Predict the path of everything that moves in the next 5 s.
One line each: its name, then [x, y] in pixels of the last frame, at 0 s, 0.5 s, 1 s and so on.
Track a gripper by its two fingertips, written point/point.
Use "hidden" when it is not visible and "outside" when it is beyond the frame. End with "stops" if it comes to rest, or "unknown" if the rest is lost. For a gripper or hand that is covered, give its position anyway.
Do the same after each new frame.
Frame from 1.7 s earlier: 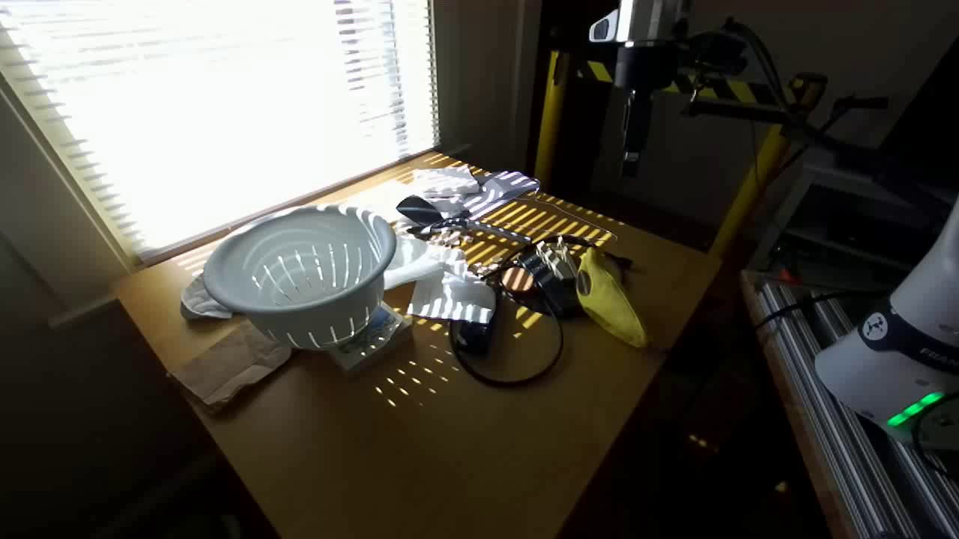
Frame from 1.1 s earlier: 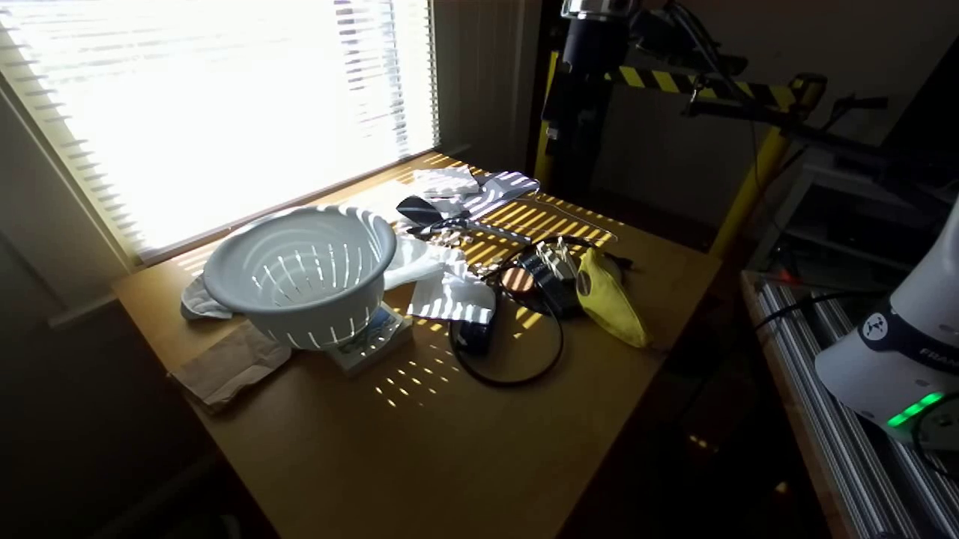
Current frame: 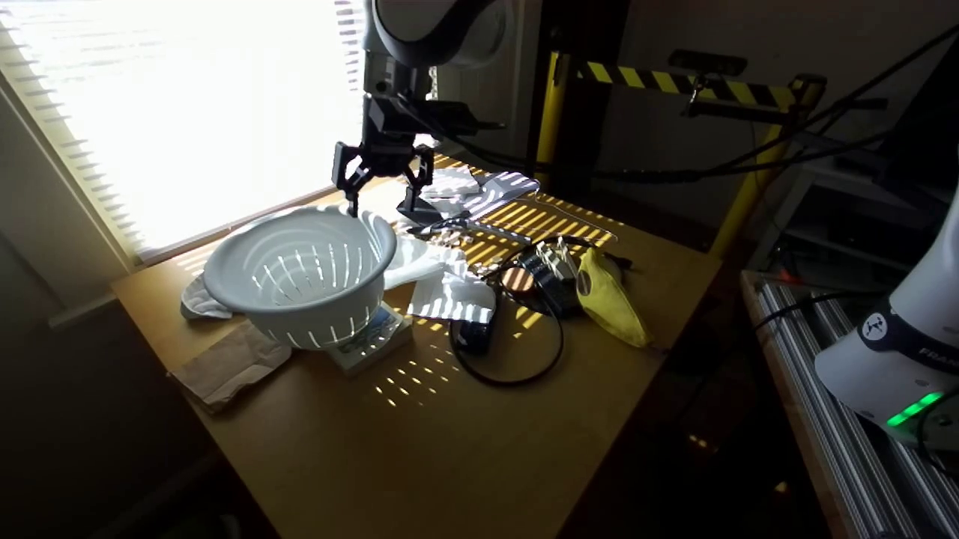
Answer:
white plastic colander: [300, 277] [300, 277] [296, 273] [297, 269] [373, 260] [466, 299] [468, 331] [459, 345] [440, 346] [424, 347] [422, 348]
gripper: [409, 208]/[358, 213] [388, 239]/[350, 245] [368, 241]/[357, 243] [374, 230]/[369, 232] [420, 214]/[417, 216] [480, 242]/[479, 244] [479, 269]/[478, 272] [474, 284]/[473, 287] [463, 289]/[461, 291] [455, 288]/[453, 291] [454, 289]/[452, 292]

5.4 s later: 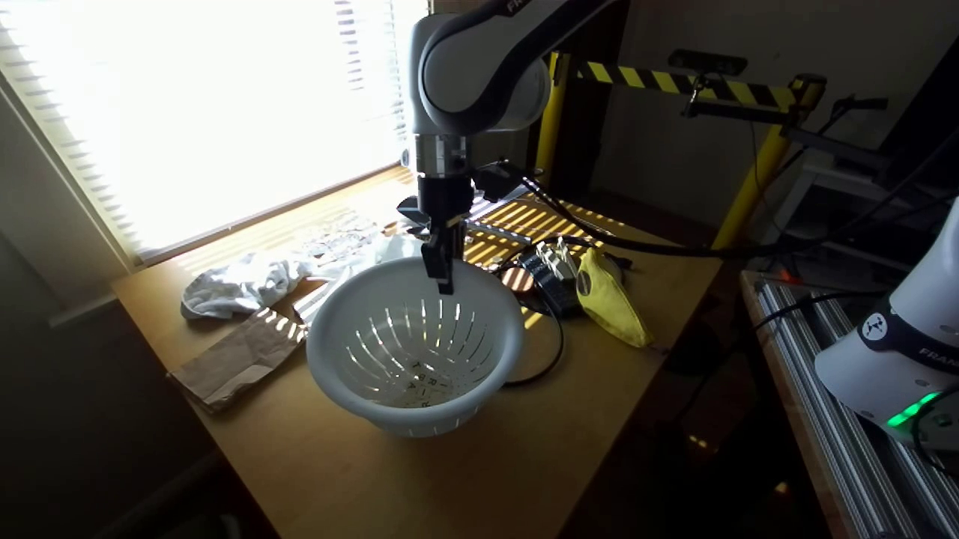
gripper: [450, 290]/[448, 292] [455, 291]/[450, 297] [478, 249]/[462, 263] [529, 174]/[509, 190] [554, 172]/[538, 191] [517, 173]/[514, 198] [465, 214]/[474, 242] [459, 217]/[469, 244] [436, 246]/[446, 274] [434, 271]/[442, 290] [437, 276]/[439, 282]

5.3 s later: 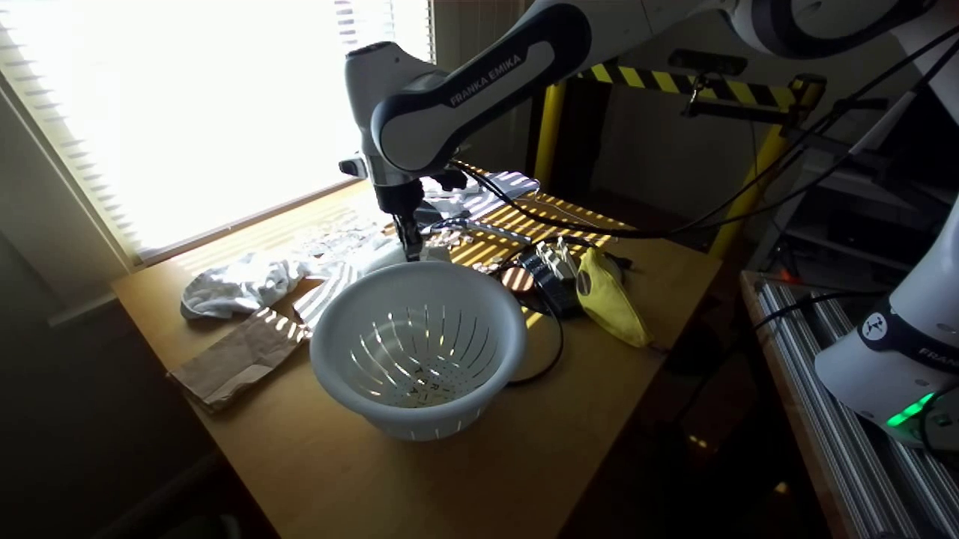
white plastic colander: [418, 350] [418, 350] [418, 350] [419, 349] [427, 347] [436, 346] stops
white paper tissue: [388, 266] [373, 266] [358, 265] [352, 279] [393, 306] [434, 333] [434, 342] [437, 350] [439, 344] stops
gripper: [417, 262]/[417, 263] [354, 205]/[355, 207] [339, 212]/[340, 213] [373, 249]/[375, 250] [458, 307]/[460, 309] [463, 290]/[465, 291] [433, 315]/[435, 315] [437, 334]/[448, 334] [379, 310]/[422, 315] [357, 231]/[405, 256] [430, 190]/[456, 216]

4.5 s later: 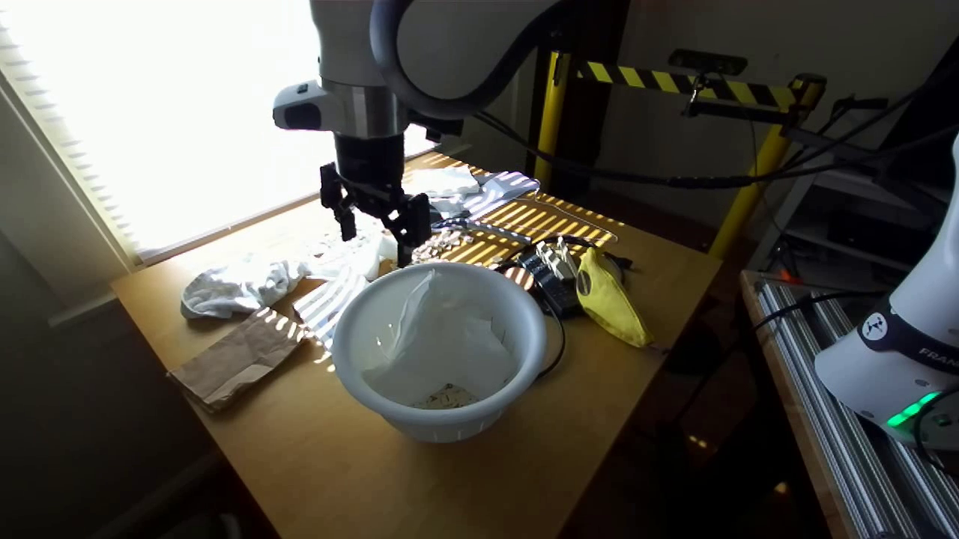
gripper: [353, 236]/[403, 260] [425, 191]/[452, 217] [487, 189]/[501, 213] [482, 185]/[484, 207] [487, 191]/[474, 206] [475, 207]/[452, 216] [480, 206]/[458, 215] [477, 207]/[456, 219] [469, 213]/[450, 227] stops

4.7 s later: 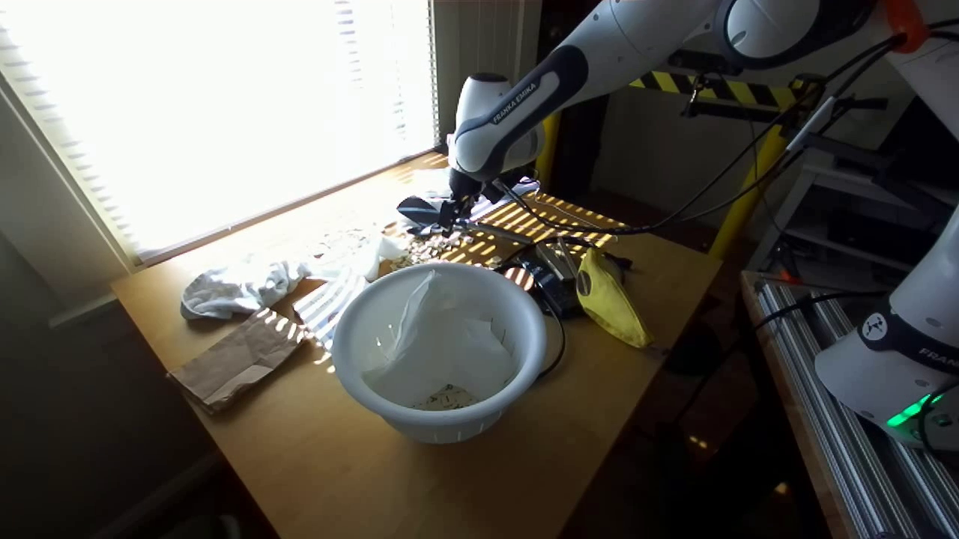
black serving spoon with grey handle: [460, 223] [460, 223] [460, 223] [460, 223] [460, 223] [460, 223] [460, 223] [464, 219] [499, 181] [517, 183] [525, 181]
gripper: [467, 219]/[449, 235] [475, 217]/[458, 234] [482, 217]/[465, 232] [480, 216]/[465, 231] [481, 217]/[465, 230] [475, 220]/[462, 231] [467, 226]/[463, 230] [471, 224]/[467, 228] [505, 185]/[503, 187] [534, 179]/[533, 182] [539, 185]/[539, 190]

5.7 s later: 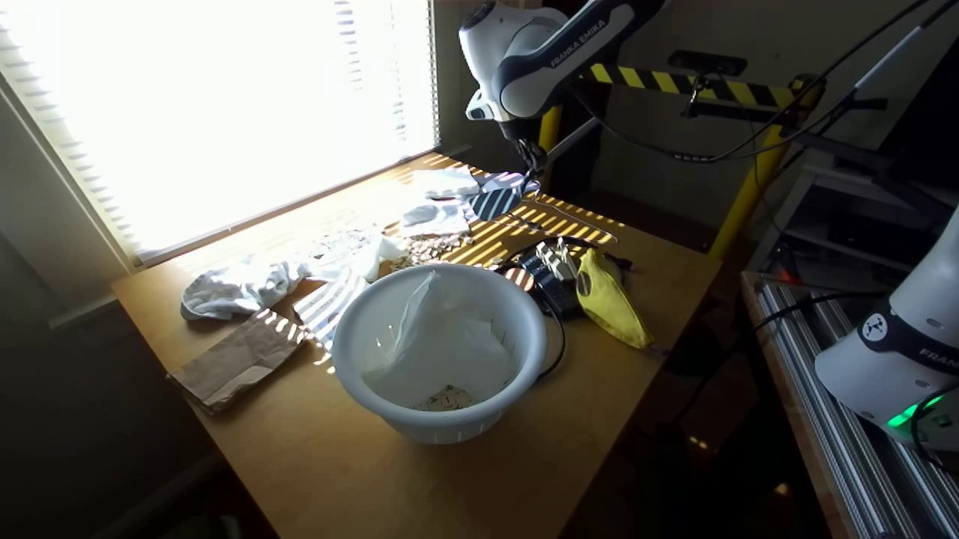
black serving spoon with grey handle: [529, 174] [532, 175] [534, 200] [535, 209] [542, 205] [543, 207] [543, 212] [538, 208] [524, 206] [527, 205] [532, 205]
gripper: [537, 167]/[541, 172] [538, 170]/[544, 174] [545, 192]/[551, 196] [543, 202]/[548, 206] [551, 196]/[556, 200] [553, 195]/[557, 199] [552, 203]/[557, 207] [548, 202]/[553, 206] [531, 198]/[536, 202] [532, 194]/[536, 198] [543, 203]/[547, 207]

